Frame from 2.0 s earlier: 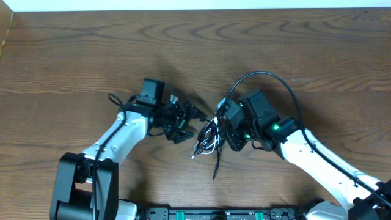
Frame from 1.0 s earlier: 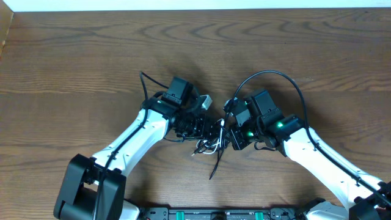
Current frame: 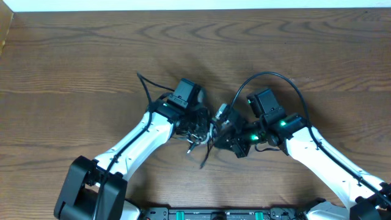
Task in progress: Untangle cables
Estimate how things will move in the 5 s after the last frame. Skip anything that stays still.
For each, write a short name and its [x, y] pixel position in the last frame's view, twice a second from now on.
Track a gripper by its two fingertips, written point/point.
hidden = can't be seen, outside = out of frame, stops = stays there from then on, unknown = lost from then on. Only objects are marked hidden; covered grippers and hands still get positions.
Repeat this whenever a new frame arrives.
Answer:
black cable: [205, 136] [211, 135] [215, 135] [216, 136] [216, 137] [216, 136] [213, 133] [213, 133] [216, 135] [219, 137] [219, 153]
white cable: [203, 134] [207, 133] [211, 133] [212, 134] [212, 134] [213, 133] [211, 130] [211, 131] [213, 133] [214, 135] [213, 150]
robot's left gripper: [207, 126]/[208, 126] [203, 124]/[204, 123] [219, 129]/[219, 129] [219, 129]/[220, 129] [220, 130]/[220, 129] [218, 129]/[219, 128] [216, 122]/[216, 122] [217, 122]/[218, 122] [221, 125]/[222, 125] [223, 126]/[224, 126] [209, 116]/[210, 115]
robot's right gripper: [215, 145]/[215, 145] [220, 140]/[222, 134] [226, 129]/[231, 124] [224, 134]/[228, 128] [224, 134]/[228, 129] [225, 133]/[225, 133] [223, 139]/[223, 139] [228, 133]/[233, 124] [228, 133]/[235, 125] [229, 129]/[229, 129] [230, 144]/[230, 144]

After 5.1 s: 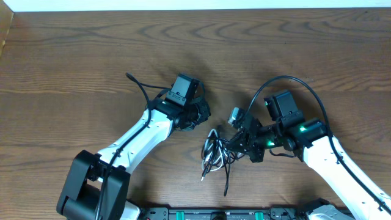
black cable: [219, 156] [220, 145] [222, 142] [225, 141] [225, 141] [226, 140] [225, 139] [227, 140] [230, 150] [231, 152] [234, 152]
white cable: [213, 153] [214, 141] [217, 144] [219, 142] [220, 142] [221, 140] [219, 139] [221, 141] [224, 149] [225, 150] [227, 150]
robot's left gripper: [207, 114]/[208, 114] [206, 114]/[209, 113] [213, 124]/[216, 124] [203, 127]/[211, 126] [207, 131]/[215, 130] [211, 128]/[219, 128] [203, 126]/[204, 126] [218, 135]/[219, 134] [224, 138]/[225, 138] [217, 137]/[219, 137] [226, 149]/[229, 149]
robot's right gripper: [227, 146]/[227, 146] [229, 137]/[229, 137] [226, 127]/[226, 127] [226, 126]/[226, 126] [225, 126]/[225, 126] [225, 127]/[225, 127] [226, 132]/[229, 130] [226, 127]/[235, 123] [230, 132]/[241, 132] [234, 136]/[234, 136] [246, 127]/[248, 128]

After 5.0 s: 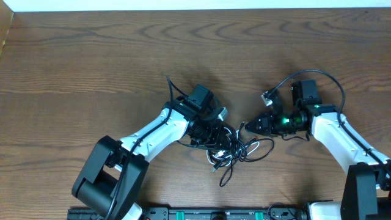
black cable: [234, 152] [234, 153] [233, 152] [233, 151] [234, 151] [235, 151] [234, 150] [233, 148] [233, 147] [233, 147] [231, 144]
white cable: [227, 150] [227, 150] [227, 150] [227, 151] [228, 152] [229, 152] [229, 151] [229, 149] [229, 149] [227, 150] [225, 141]
robot's left gripper: [226, 149]/[229, 149] [223, 156]/[228, 156] [223, 152]/[227, 152] [225, 144]/[228, 144] [228, 138]/[231, 139] [229, 140]/[236, 145] [238, 146]/[241, 149] [225, 132]/[226, 132] [225, 132]/[229, 133] [232, 138]/[236, 141] [223, 132]/[228, 134]
robot's right gripper: [246, 127]/[248, 128] [238, 140]/[245, 141] [237, 143]/[243, 143] [238, 142]/[238, 142] [237, 138]/[237, 138] [238, 138]/[238, 138] [236, 136]/[237, 136] [235, 134]/[235, 134] stops

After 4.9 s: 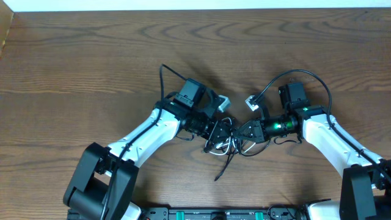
black cable: [231, 144] [230, 142] [231, 140] [224, 134] [209, 122] [213, 122] [212, 122] [212, 123] [211, 127] [208, 134] [216, 134]
white cable: [225, 141] [225, 140] [227, 136] [222, 130] [211, 121] [214, 121] [212, 121] [211, 121] [210, 124] [207, 129] [212, 133]
robot's left gripper: [224, 133]/[229, 136] [226, 130]/[232, 132] [228, 126]/[235, 129] [225, 128]/[226, 128] [201, 114]/[202, 114] [213, 115]/[214, 115] [214, 115]/[215, 115] [215, 116]/[216, 116] [218, 114]/[218, 114] [214, 104]/[214, 104] [209, 115]/[210, 115]
robot's right gripper: [235, 134]/[235, 134] [235, 134]/[235, 134] [235, 134]/[235, 134] [236, 135]/[236, 135] [235, 142]/[236, 142] [235, 131]/[240, 129] [223, 131]/[228, 127] [222, 124]/[226, 121] [225, 123]/[225, 123] [215, 137]/[215, 137] [224, 125]/[224, 125]

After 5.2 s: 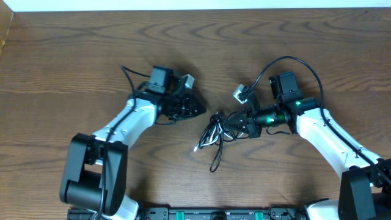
black cable: [219, 134] [219, 135] [220, 135] [222, 134] [224, 134] [224, 135] [227, 142] [222, 133] [218, 128] stops
white cable: [214, 134] [214, 135] [217, 135] [221, 133] [224, 134] [224, 137] [224, 143] [219, 135] [216, 131] stops
robot's left gripper: [202, 111]/[205, 110] [203, 128]/[209, 130] [213, 126]/[215, 127] [222, 112]/[222, 113] [220, 109]/[220, 109] [217, 115]/[217, 115] [214, 125]/[214, 125] [209, 111]/[212, 111] [201, 117]/[206, 117] [201, 126]/[208, 126] [206, 142]/[215, 142]
robot's right gripper: [225, 125]/[225, 125] [225, 125]/[225, 125] [223, 126]/[223, 126] [224, 124]/[224, 124] [219, 132]/[219, 132] [226, 125]/[230, 117] [235, 115]/[244, 113] [246, 118]/[270, 115] [249, 117]/[274, 115] stops

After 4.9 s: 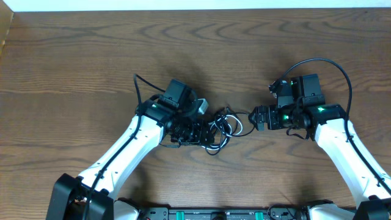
black cable: [219, 128] [219, 129] [219, 129] [219, 129] [217, 125] [216, 121] [214, 126] [213, 131] [211, 135] stops
white cable: [216, 131] [216, 132] [216, 132] [216, 131] [215, 128] [214, 125] [212, 129] [210, 133] [209, 136] stops
robot's left gripper: [205, 141]/[214, 141] [210, 135]/[219, 135] [209, 116]/[220, 115] [217, 127]/[219, 127] [217, 126]/[218, 127] [213, 113]/[214, 113] [214, 116]/[215, 116] [214, 119]/[215, 119] [214, 121]/[215, 121] [213, 126]/[214, 126] [213, 126]/[214, 126]
robot's right gripper: [249, 117]/[274, 115] [249, 117]/[275, 115] [250, 117]/[275, 115] [250, 117]/[275, 115] [249, 104]/[274, 100] [235, 88]/[254, 82] [234, 100]/[246, 102] [226, 108]/[234, 115] [228, 113]/[235, 121] [228, 113]/[237, 121] [224, 118]/[233, 126]

